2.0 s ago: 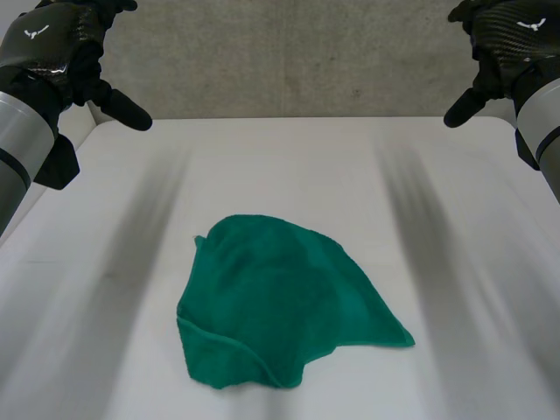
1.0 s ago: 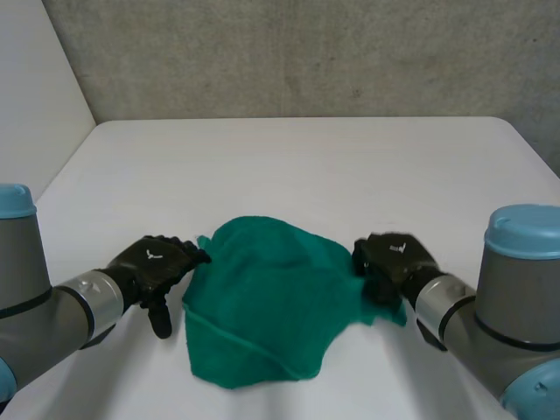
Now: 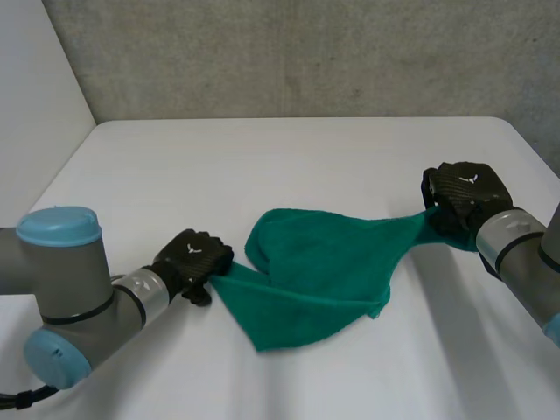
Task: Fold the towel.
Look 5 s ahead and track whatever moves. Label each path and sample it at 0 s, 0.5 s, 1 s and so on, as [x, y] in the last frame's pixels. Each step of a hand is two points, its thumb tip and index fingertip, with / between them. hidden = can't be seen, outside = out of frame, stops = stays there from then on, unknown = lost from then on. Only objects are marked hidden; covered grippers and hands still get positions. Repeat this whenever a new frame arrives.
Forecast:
green towel: [323, 273] [319, 108] [315, 173] [317, 219] [315, 219] [314, 220] [319, 223] [321, 225] [321, 203] [320, 166] [320, 142]
left hand: [205, 301]/[225, 270] [140, 45]/[151, 31] [161, 181]/[168, 157] [165, 232]/[175, 201] [160, 230]/[170, 203] [165, 246]/[175, 215] [170, 270]/[181, 215] [186, 282]/[196, 230] [179, 234]/[187, 195] [151, 152]/[160, 120] [132, 106]/[140, 80]
right hand: [439, 228]/[430, 208] [501, 19]/[490, 7] [452, 175]/[441, 156] [436, 270]/[420, 215] [455, 293]/[429, 234] [459, 264]/[443, 230] [487, 255]/[475, 229] [497, 254]/[486, 231] [507, 214]/[497, 191] [526, 147]/[516, 124] [532, 111]/[523, 89]

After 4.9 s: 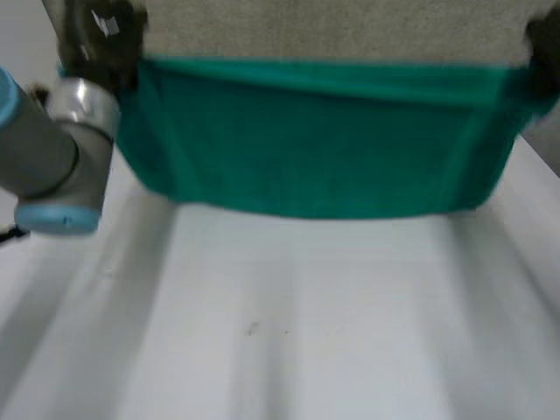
green towel: [319, 136] [324, 165] [333, 276] [334, 260] [336, 248] [341, 248] [366, 252] [348, 251] [293, 265] [281, 267] [276, 269]
left hand: [130, 86]/[137, 60] [143, 186]/[150, 160] [122, 347]/[147, 309] [163, 263]/[187, 212] [194, 202]/[218, 139] [185, 225]/[213, 158] [182, 231]/[211, 162] [169, 233]/[196, 159] [200, 226]/[225, 146] [191, 227]/[211, 145] [213, 246]/[228, 161]
right hand: [541, 93]/[532, 70] [495, 185]/[485, 166] [542, 324]/[494, 284] [515, 252]/[490, 202] [491, 210]/[481, 154] [492, 268]/[476, 228] [558, 263]/[543, 230] [374, 194]/[343, 155] [329, 280]/[291, 217] [290, 294]/[252, 242] [287, 294]/[256, 237]

